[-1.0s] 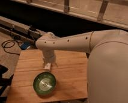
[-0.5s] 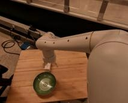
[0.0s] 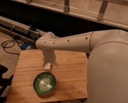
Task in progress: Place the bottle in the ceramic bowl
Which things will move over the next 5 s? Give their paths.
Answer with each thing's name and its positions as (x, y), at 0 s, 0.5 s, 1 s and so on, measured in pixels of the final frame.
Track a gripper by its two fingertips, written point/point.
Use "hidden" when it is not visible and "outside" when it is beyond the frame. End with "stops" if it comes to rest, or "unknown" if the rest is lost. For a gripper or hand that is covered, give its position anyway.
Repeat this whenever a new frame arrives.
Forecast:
robot's right gripper: (45, 68)/(57, 66) (45, 68)/(57, 66) (45, 68)/(57, 66) (44, 63)/(56, 61) (46, 55)/(57, 52) (46, 55)/(57, 52) (46, 55)/(57, 51) (46, 55)/(56, 52) (45, 59)/(55, 56) (45, 59)/(55, 56) (45, 61)/(54, 59)

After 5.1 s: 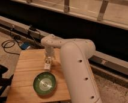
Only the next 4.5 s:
small white bottle: (48, 64) (51, 65) (49, 65) (51, 61) (56, 61) (52, 69) (48, 75) (46, 79) stops
robot's right gripper: (45, 61)/(54, 59) (45, 64)/(52, 62) (47, 63)/(48, 62) (50, 59)/(50, 59) (54, 58)/(55, 58) (51, 64)/(52, 64) (45, 73)/(46, 72) (43, 75)/(48, 74) (39, 76)/(51, 72) (38, 76)/(52, 72)

